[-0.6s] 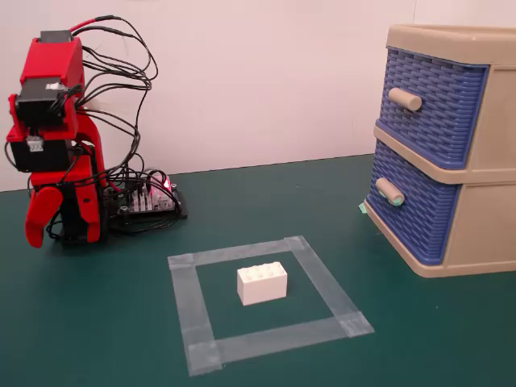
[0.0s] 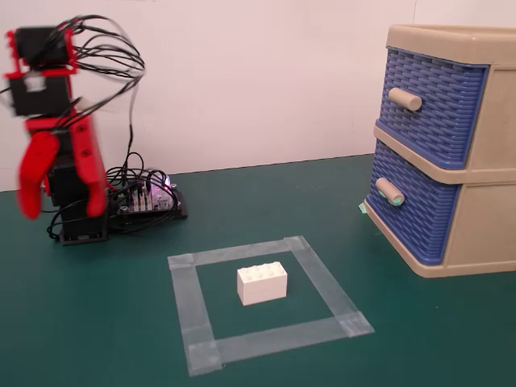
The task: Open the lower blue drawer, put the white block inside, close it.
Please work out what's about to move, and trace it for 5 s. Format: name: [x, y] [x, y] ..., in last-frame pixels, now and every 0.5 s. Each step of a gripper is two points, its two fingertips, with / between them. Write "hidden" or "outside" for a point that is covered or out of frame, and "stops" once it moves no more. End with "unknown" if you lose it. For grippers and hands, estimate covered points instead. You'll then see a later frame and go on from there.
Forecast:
white block: [262, 283] [262, 283] [262, 283] [262, 283] [262, 283] [262, 283] [262, 283] [262, 283] [262, 283] [299, 186] [321, 128]
blue drawer with green-tipped handle: [458, 194] [458, 194] [458, 194] [458, 194] [417, 198] [376, 202] stops
red robot gripper: [31, 217]/[95, 214] [149, 216]/[195, 201] [267, 215]/[295, 188] [385, 214]/[395, 175] [335, 214]/[348, 180] [285, 214]/[302, 185] [207, 219]/[241, 223] [242, 261]/[257, 285] [255, 284]/[268, 309] [291, 192]/[312, 197] [307, 147]/[336, 139]

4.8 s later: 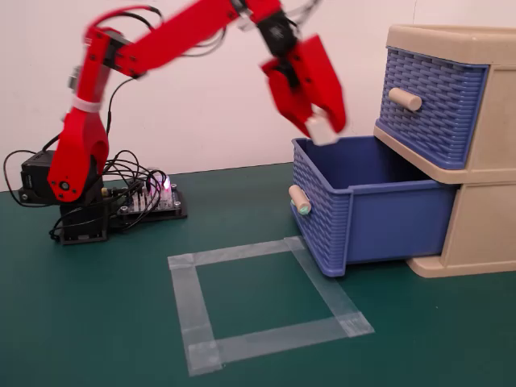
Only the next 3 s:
blue drawer with green-tipped handle: [376, 202] [384, 202] [392, 201] [433, 197] [458, 194] stops
red robot gripper: [313, 137]/[339, 131] [298, 161]/[332, 152] [283, 185]/[324, 174] [329, 207]/[370, 187] [250, 164]/[307, 145] [114, 182]/[179, 169] [35, 250]/[92, 242]

